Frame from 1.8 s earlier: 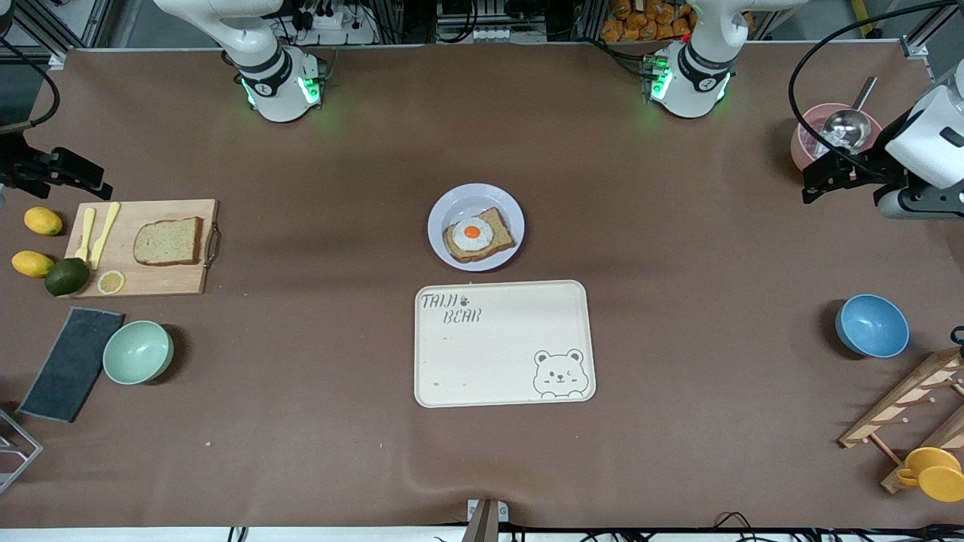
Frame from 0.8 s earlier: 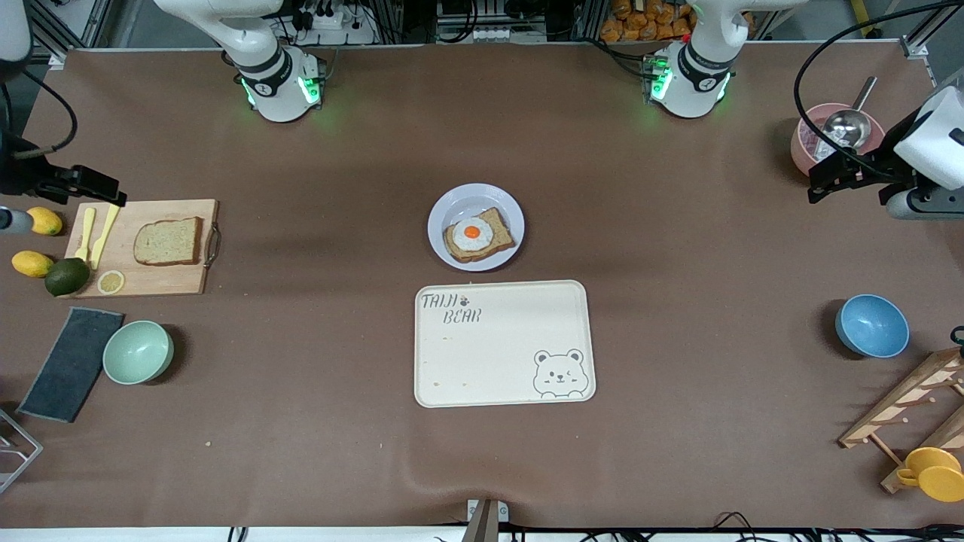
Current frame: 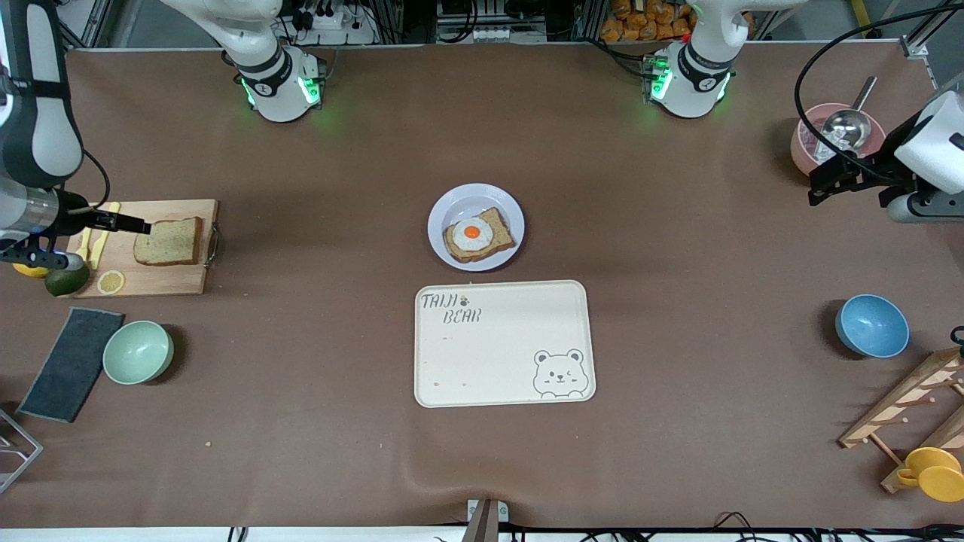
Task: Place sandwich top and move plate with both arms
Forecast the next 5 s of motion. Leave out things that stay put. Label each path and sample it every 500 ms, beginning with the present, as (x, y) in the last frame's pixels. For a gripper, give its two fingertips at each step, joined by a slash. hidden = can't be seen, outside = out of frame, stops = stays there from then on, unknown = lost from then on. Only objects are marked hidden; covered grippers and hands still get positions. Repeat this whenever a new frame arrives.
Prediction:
plain bread slice: (169, 241) (169, 241) (169, 241) (169, 241) (167, 241) (166, 241) (166, 241) (162, 252) (179, 263) (254, 266) (365, 264)
robot's right gripper: (106, 223)/(147, 228) (100, 236)/(137, 239) (111, 234)/(146, 235) (125, 235)/(159, 234) (127, 237)/(152, 236) (139, 237)/(149, 237) (140, 238)/(143, 238) (131, 247)/(133, 246) (127, 261)/(130, 260) (215, 272)/(218, 270) (334, 275)/(336, 272)

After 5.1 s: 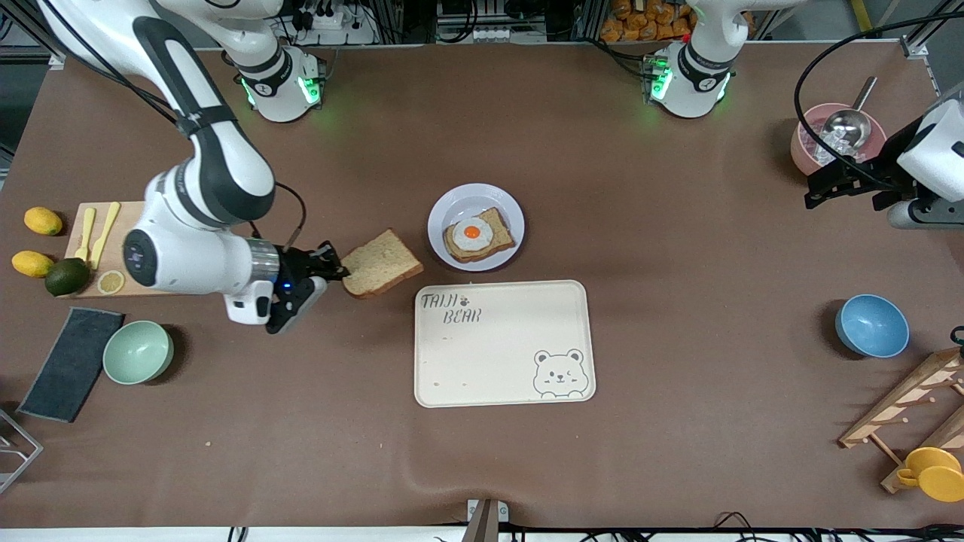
plain bread slice: (381, 263) (458, 235) (476, 231) stops
robot's left gripper: (810, 203)/(872, 204) (809, 204)/(871, 205) (807, 207)/(868, 208) (806, 207)/(867, 208) (805, 208)/(866, 209) (781, 213)/(834, 216) (706, 234)/(740, 233) (625, 224)/(651, 224) (585, 222)/(603, 227) (545, 223)/(554, 230) (532, 221)/(539, 227)
robot's right gripper: (345, 274)/(347, 272) (428, 245)/(430, 242) (447, 237)/(449, 235) (449, 236)/(451, 234) (438, 243)/(456, 227) (379, 263)/(409, 239) (249, 278)/(285, 258) (109, 243)/(158, 228) (33, 207)/(89, 199) (20, 185)/(81, 183) outside/(64, 176)

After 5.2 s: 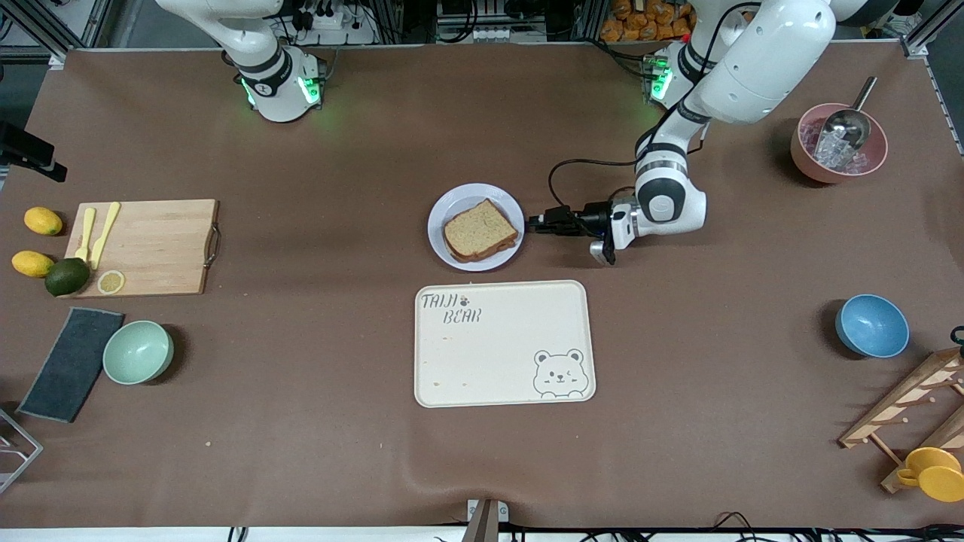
plain bread slice: (479, 230) (479, 230) (477, 230) (474, 235) (484, 249) (510, 281) (533, 324) (543, 345) stops
round white plate: (476, 227) (476, 227) (476, 227) (472, 232) (480, 245) (504, 278) (525, 318) (534, 340) stops
egg-topped bread slice: (479, 236) (479, 236) (479, 236) (477, 241) (486, 253) (512, 285) (534, 326) (543, 346) stops
robot's left gripper: (530, 222)/(536, 228) (515, 220)/(519, 224) (514, 224)/(515, 225) (511, 225)/(511, 226) (521, 236)/(521, 236) (556, 263)/(556, 264) (580, 305)/(580, 305) (572, 321)/(572, 321) (578, 324)/(580, 325) (587, 326)/(589, 327) (608, 318)/(612, 318)

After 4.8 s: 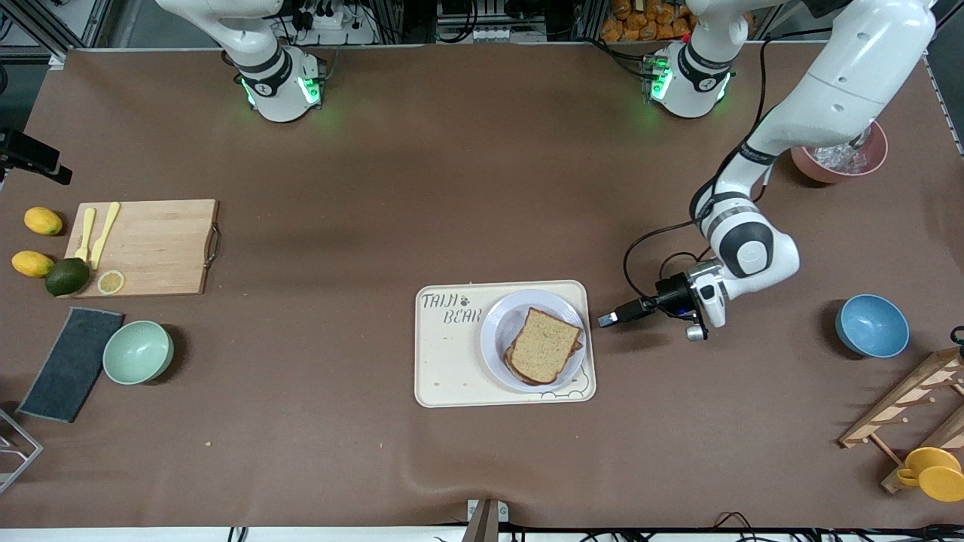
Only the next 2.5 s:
robot's left gripper: (599, 324)/(602, 324) (624, 314)/(632, 314) (667, 295)/(688, 298) (743, 248)/(791, 255) (781, 242)/(841, 246) (805, 217)/(868, 214)

